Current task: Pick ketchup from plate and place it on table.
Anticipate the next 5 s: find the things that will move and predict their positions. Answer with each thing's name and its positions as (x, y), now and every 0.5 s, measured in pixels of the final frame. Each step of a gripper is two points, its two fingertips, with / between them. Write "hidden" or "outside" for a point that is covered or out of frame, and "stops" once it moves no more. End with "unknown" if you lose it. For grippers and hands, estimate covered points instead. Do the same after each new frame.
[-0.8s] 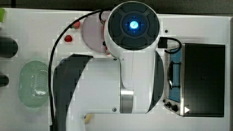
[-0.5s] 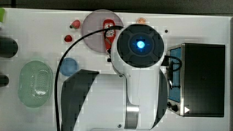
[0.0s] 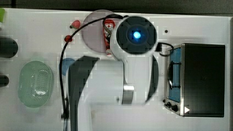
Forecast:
red ketchup bottle: (109, 36) (109, 36) hidden hidden (109, 36) (110, 35) (111, 35) hidden (118, 36) (121, 60) hidden
gripper: (130, 60)/(114, 44) (123, 46)/(108, 37) (117, 45)/(102, 41) (119, 40)/(104, 38) (118, 39)/(104, 37) (117, 38)/(106, 36) (118, 37)/(107, 35) (124, 38)/(112, 36) (127, 43)/(113, 41) (128, 72)/(116, 69) (132, 80)/(120, 75)

